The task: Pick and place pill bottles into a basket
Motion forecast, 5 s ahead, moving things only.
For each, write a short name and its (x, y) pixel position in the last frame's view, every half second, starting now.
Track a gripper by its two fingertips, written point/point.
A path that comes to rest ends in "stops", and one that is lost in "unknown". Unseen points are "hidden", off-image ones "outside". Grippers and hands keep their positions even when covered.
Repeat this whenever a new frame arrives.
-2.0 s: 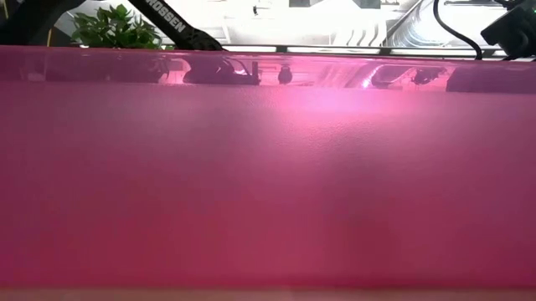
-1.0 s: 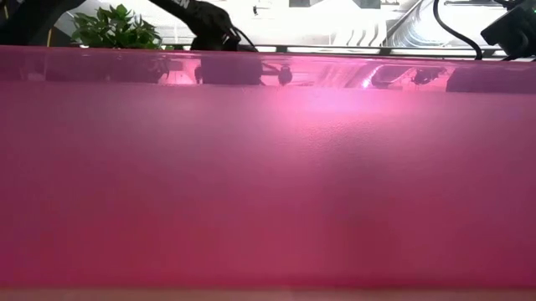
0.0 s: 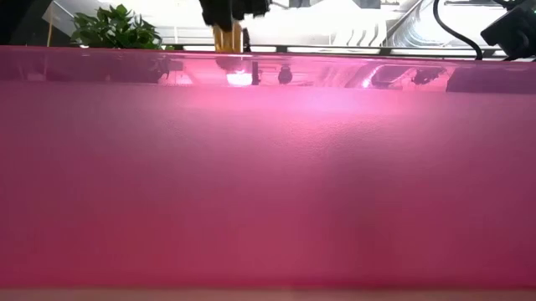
orange pill bottle: (229, 38) (242, 2) hidden hidden hidden (355, 84) (395, 119) (404, 163) (397, 193) stops
left gripper: (223, 32)/(246, 32) (234, 0)/(270, 7) outside outside outside (337, 89)/(387, 70) (368, 106)/(429, 81) (371, 134)/(435, 115) (355, 130)/(426, 126) (339, 69)/(427, 82) (307, 8)/(376, 23)

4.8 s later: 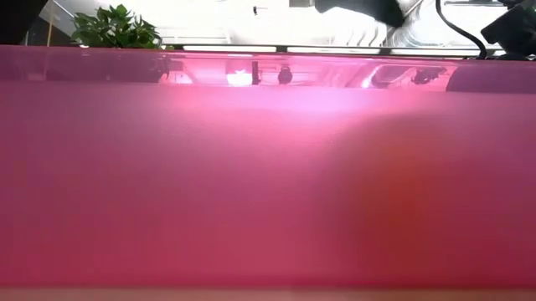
left gripper: (322, 12)/(400, 26) (286, 2)/(340, 19) (280, 48)/(306, 51) (270, 48)/(282, 40) (251, 26)/(262, 15) (235, 23)/(245, 10) (221, 21)/(229, 8) (216, 71)/(226, 60) (221, 102)/(234, 95) (225, 116)/(240, 110) (229, 127)/(246, 122)

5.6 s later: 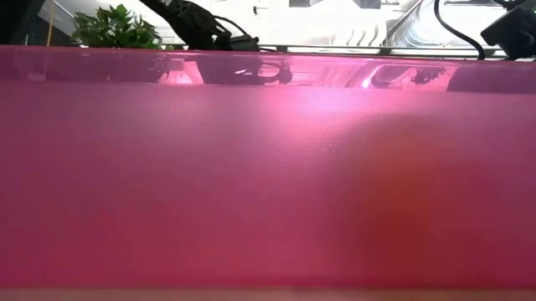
white pill bottle: hidden hidden hidden hidden hidden hidden hidden hidden (249, 40) (210, 2) hidden
left gripper: (233, 140)/(253, 137) (232, 148)/(258, 145) (232, 155)/(262, 153) (236, 159)/(263, 157) (242, 162)/(263, 160) (244, 160)/(263, 158) (261, 137)/(279, 136) (263, 99)/(281, 97) (240, 34)/(261, 34) outside outside

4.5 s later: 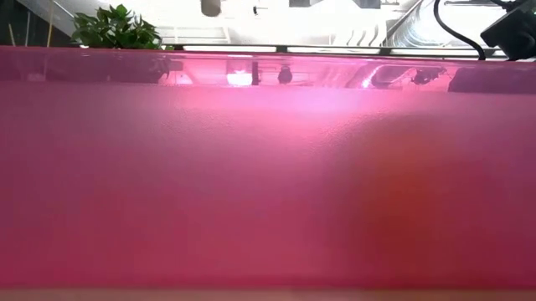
white pill bottle: (210, 2) hidden hidden hidden (254, 23) (265, 64) (260, 101) (240, 120) (248, 137) (261, 153) (274, 170)
left gripper: outside outside outside outside (187, 33)/(264, 0) (215, 54)/(292, 30) (226, 79)/(302, 61) (211, 100)/(286, 78) (221, 111)/(298, 85) (233, 122)/(311, 100) (244, 134)/(322, 118)

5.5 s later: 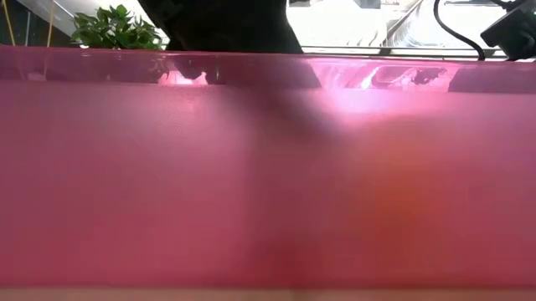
left gripper: (255, 146)/(333, 135) (258, 125)/(355, 104) (332, 84)/(360, 33) outside outside outside outside outside (231, 27)/(235, 7) (242, 44)/(245, 25) (253, 60)/(257, 44)

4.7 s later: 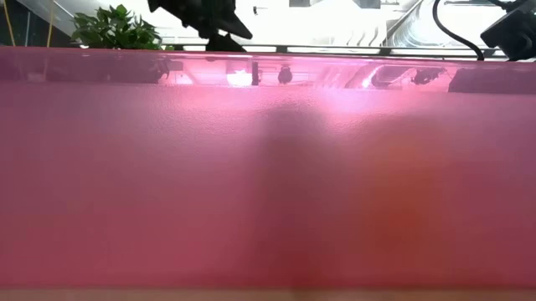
left gripper: (250, 55)/(252, 37) (255, 64)/(260, 48) (267, 74)/(275, 63) (278, 84)/(290, 77) (266, 107)/(283, 100) (268, 121)/(287, 115) (269, 135)/(291, 130) (269, 145)/(293, 140) (267, 151)/(293, 148) (267, 158)/(293, 155) (268, 161)/(291, 157)

